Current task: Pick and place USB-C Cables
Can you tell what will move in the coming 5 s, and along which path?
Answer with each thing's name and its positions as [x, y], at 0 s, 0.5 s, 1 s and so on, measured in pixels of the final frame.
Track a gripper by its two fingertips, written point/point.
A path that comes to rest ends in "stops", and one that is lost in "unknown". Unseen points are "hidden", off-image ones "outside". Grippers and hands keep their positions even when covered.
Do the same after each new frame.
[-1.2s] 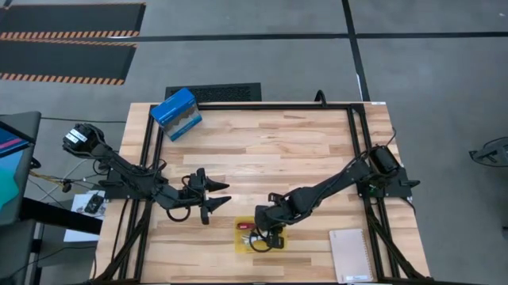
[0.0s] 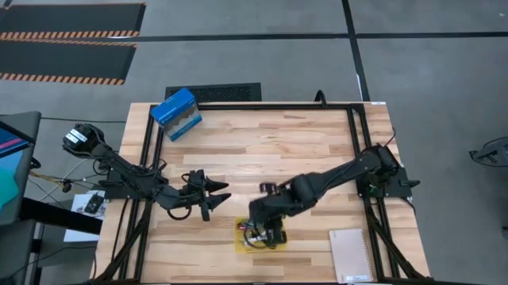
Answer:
robot's left gripper: [229, 185]/[231, 194] [218, 188]/[213, 198] [200, 167]/[198, 175] [196, 170]/[194, 179] [196, 182]/[191, 192] stops
robot's right gripper: [260, 225]/[259, 216] [260, 196]/[259, 187] [292, 160]/[291, 151] [319, 150]/[319, 144] [320, 158]/[320, 153] [316, 161]/[316, 156] stops

